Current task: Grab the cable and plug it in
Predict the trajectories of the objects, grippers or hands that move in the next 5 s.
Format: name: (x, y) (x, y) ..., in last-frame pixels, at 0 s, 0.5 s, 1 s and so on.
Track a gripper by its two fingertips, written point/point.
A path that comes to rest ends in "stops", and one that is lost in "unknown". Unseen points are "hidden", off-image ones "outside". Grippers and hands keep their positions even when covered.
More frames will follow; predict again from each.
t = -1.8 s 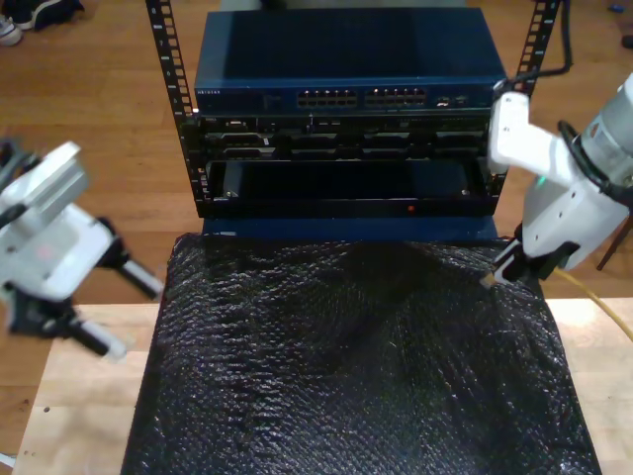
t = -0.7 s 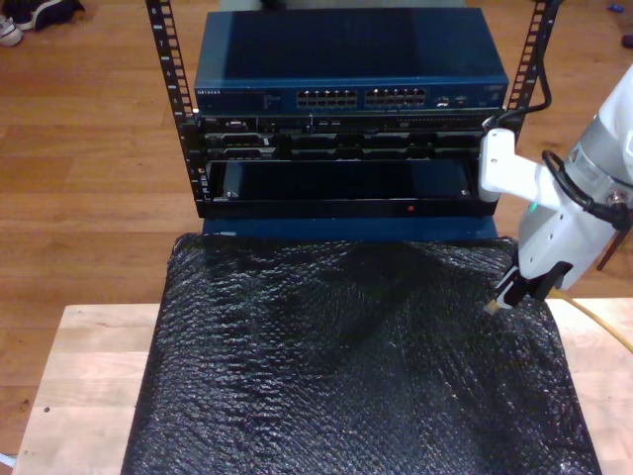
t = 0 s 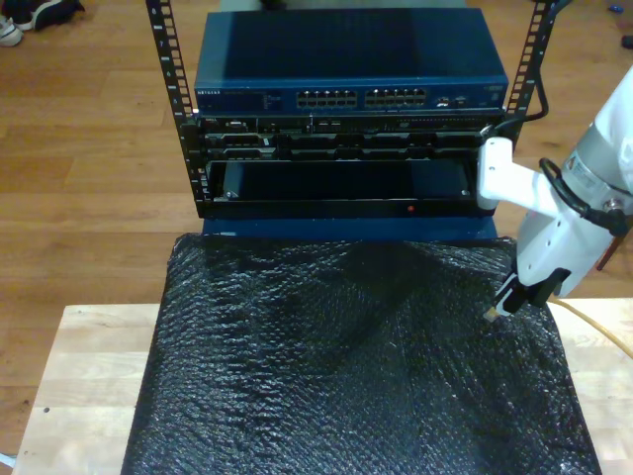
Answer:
yellow ethernet cable: (568, 306) (568, 307) (557, 299) (544, 279) (537, 288) (546, 281) (553, 283) (556, 283) (554, 280) (544, 274) (545, 272)
robot's right gripper: (515, 308)/(515, 302) (514, 309)/(514, 302) (495, 292)/(495, 285) (443, 245)/(443, 238) (430, 220)/(430, 212) (425, 172)/(425, 163) (425, 154)/(425, 145) (431, 147)/(432, 138) (431, 141)/(432, 132) (428, 120)/(429, 111) (432, 108)/(433, 100)

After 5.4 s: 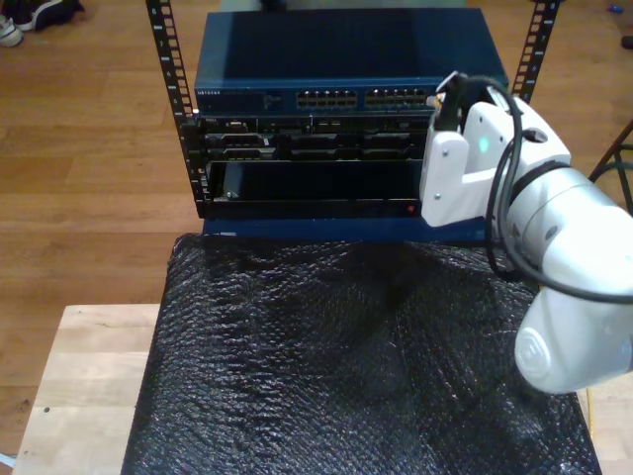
yellow ethernet cable: (557, 272) (556, 272) (558, 270) (557, 272) (546, 271) (534, 273) (528, 273) (523, 272) (521, 270) stops
robot's right gripper: (457, 109)/(458, 101) (451, 123)/(452, 116) (471, 114)/(473, 107) (482, 112)/(485, 106) (465, 120)/(467, 114) (447, 114)/(449, 109) (435, 118)/(436, 113) (430, 117)/(431, 112) (429, 114)/(430, 108) stops

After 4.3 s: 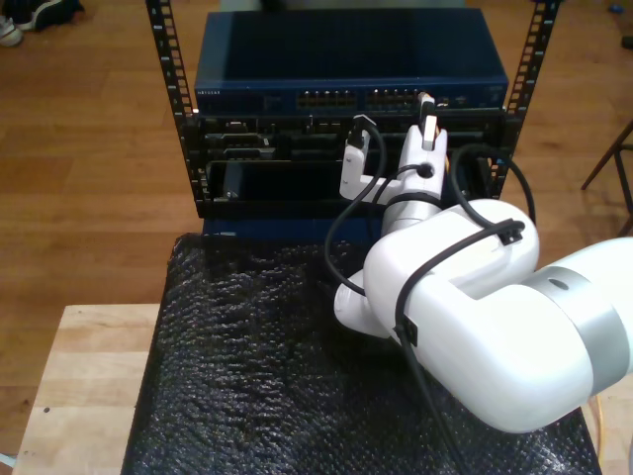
robot's right gripper: (429, 112)/(431, 107) (426, 111)/(427, 106) (426, 107)/(427, 102) (426, 108)/(427, 104) (425, 103)/(426, 98) (425, 110)/(428, 98) (419, 128)/(423, 110) (452, 159)/(458, 131) (547, 165)/(553, 125) outside outside

